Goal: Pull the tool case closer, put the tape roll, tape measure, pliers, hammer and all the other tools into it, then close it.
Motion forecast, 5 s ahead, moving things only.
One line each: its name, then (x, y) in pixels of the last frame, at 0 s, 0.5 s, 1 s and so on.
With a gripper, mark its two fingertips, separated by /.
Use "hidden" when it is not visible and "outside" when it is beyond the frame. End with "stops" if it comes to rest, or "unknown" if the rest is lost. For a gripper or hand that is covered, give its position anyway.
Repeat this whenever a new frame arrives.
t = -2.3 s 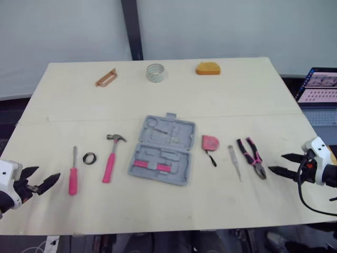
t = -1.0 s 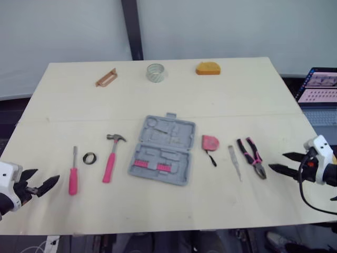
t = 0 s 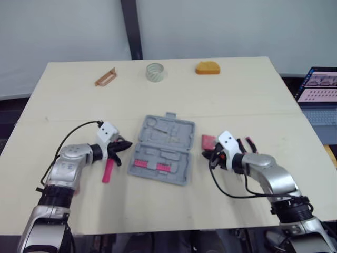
grey plastic tool case: (163, 150) (162, 150) (161, 151) (160, 159) (161, 172) (163, 184) (163, 192) (164, 199) (163, 205) stops
left gripper: (126, 141)/(133, 143) (133, 140)/(138, 141) (137, 140)/(142, 142) (134, 150)/(138, 152) (131, 167)/(135, 167) (132, 179)/(136, 179) (131, 185)/(135, 187) (131, 192)/(135, 193) (131, 198)/(135, 199) stops
right gripper: (205, 151)/(202, 153) (199, 151)/(195, 153) (194, 151)/(191, 153) (190, 156)/(186, 157) (191, 165)/(187, 166) (193, 175)/(188, 176) (192, 182)/(188, 184) (193, 187)/(189, 189) (194, 194)/(190, 196) stops

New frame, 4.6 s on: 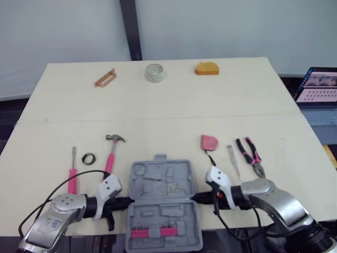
left gripper: (131, 199)/(135, 200) (131, 199)/(135, 200) (95, 190)/(106, 192) (60, 181)/(78, 183) (25, 173)/(50, 174) (39, 165)/(60, 172) (61, 161)/(75, 171) (84, 158)/(91, 167) (84, 161)/(89, 165) (86, 161)/(90, 166) (88, 159)/(92, 163)
right gripper: (194, 196)/(190, 198) (194, 196)/(190, 198) (225, 182)/(218, 186) (256, 168)/(245, 173) (287, 154)/(273, 160) (261, 143)/(250, 154) (221, 138)/(215, 157) (171, 147)/(171, 174) (162, 147)/(161, 173) (161, 150)/(158, 174) (164, 147)/(160, 172)

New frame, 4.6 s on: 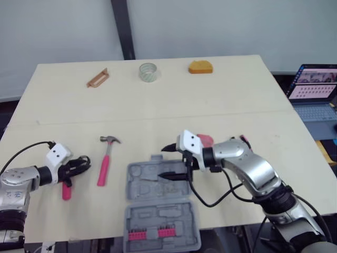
black tape roll: (83, 161) (86, 159) (88, 157) (114, 159) (135, 168) (138, 170) (137, 169) stops
left gripper: (87, 160)/(91, 166) (88, 159)/(92, 163) (90, 158)/(94, 160) (113, 160)/(118, 162) (134, 169)/(140, 171) (137, 171)/(143, 174) (136, 169)/(141, 172) (135, 169)/(141, 174) (135, 167)/(141, 177) (136, 159)/(141, 170) (134, 160)/(141, 170)
right gripper: (161, 150)/(157, 175) (164, 146)/(161, 171) (168, 143)/(164, 168) (181, 141)/(179, 169) (181, 146)/(181, 175) (183, 149)/(181, 178) (183, 150)/(181, 178) (183, 149)/(181, 178) (183, 149)/(181, 178) (183, 150)/(181, 178) (185, 147)/(183, 175)

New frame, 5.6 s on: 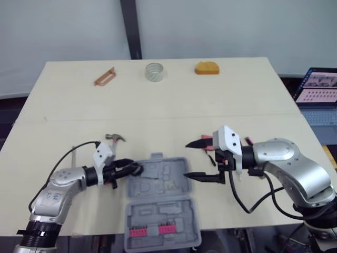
left gripper: (134, 161)/(139, 167) (138, 164)/(143, 169) (140, 163)/(144, 169) (140, 163)/(143, 170) (140, 163)/(143, 171) (114, 154)/(124, 162) (49, 152)/(70, 157) (9, 169)/(35, 167) (34, 164)/(58, 167) (125, 142)/(138, 161) (165, 149)/(172, 173)
right gripper: (185, 146)/(183, 174) (185, 146)/(183, 174) (185, 146)/(183, 174) (185, 146)/(183, 174) (185, 146)/(184, 174) (205, 142)/(200, 165) (258, 144)/(245, 156) (295, 151)/(277, 158) (286, 148)/(269, 156) (241, 142)/(227, 157) (216, 155)/(206, 164)

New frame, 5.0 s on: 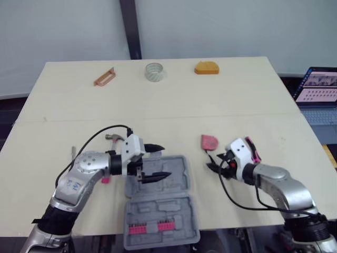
pink tape measure: (210, 143) (210, 143) (210, 144) (212, 171) (214, 189) (215, 192) (215, 192) (215, 192) stops
left gripper: (165, 149)/(172, 173) (166, 148)/(173, 173) (166, 149)/(172, 173) (161, 164)/(164, 191) (162, 172)/(163, 200) (162, 174)/(163, 201) (163, 176)/(162, 206) (163, 174)/(162, 205) (162, 173)/(163, 203) stops
right gripper: (216, 155)/(206, 164) (209, 152)/(203, 159) (209, 155)/(206, 157) (217, 184)/(214, 186) (219, 203)/(215, 206) (217, 205)/(213, 212) (226, 176)/(231, 203) (221, 176)/(226, 202) (216, 177)/(222, 202) (212, 177)/(218, 201) (211, 181)/(216, 201)

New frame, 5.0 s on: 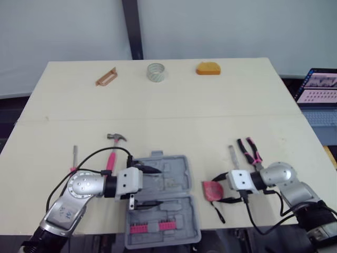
pink tape measure: (213, 191) (207, 180) (189, 162) (180, 164) (178, 165) (176, 166) (175, 166) stops
left gripper: (162, 172)/(163, 202) (151, 170)/(158, 197) (138, 167)/(149, 192) (141, 165)/(151, 190) (141, 165)/(151, 190) (141, 165)/(152, 189) (141, 165)/(152, 189) (142, 164)/(153, 188) (144, 162)/(154, 187) stops
right gripper: (211, 181)/(216, 201) (207, 169)/(211, 190) (189, 152)/(191, 171) (179, 157)/(182, 174) (177, 157)/(180, 174) (176, 157)/(179, 175) (176, 156)/(178, 176) (175, 155)/(177, 176) (173, 157)/(174, 169) (171, 157)/(171, 163) (171, 157)/(171, 164)

